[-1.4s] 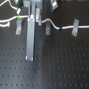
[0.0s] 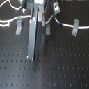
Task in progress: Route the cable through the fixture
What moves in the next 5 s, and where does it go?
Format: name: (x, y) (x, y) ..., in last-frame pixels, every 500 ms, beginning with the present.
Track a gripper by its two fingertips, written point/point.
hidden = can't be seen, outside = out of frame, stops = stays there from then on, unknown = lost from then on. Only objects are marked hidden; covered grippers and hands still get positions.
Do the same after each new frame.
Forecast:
white cable with colored tape bands: (42, 21) (41, 20) (41, 19) (41, 19) (41, 20) (41, 20) (41, 20) (41, 19) (41, 19) (41, 18) (41, 18)
robot gripper: (44, 26)/(44, 24) (43, 24)/(43, 22) (43, 23)/(43, 22) (43, 24)/(43, 23) (43, 25)/(44, 24) (43, 26)/(44, 25) (43, 26)/(45, 25) (44, 25)/(45, 25) (44, 25)/(45, 24) (43, 25)/(44, 24) (42, 25)/(44, 24)

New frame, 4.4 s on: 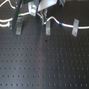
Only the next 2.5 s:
robot gripper: (43, 25)/(44, 24) (42, 25)/(44, 24) (42, 23)/(44, 22) (42, 22)/(44, 22) stops

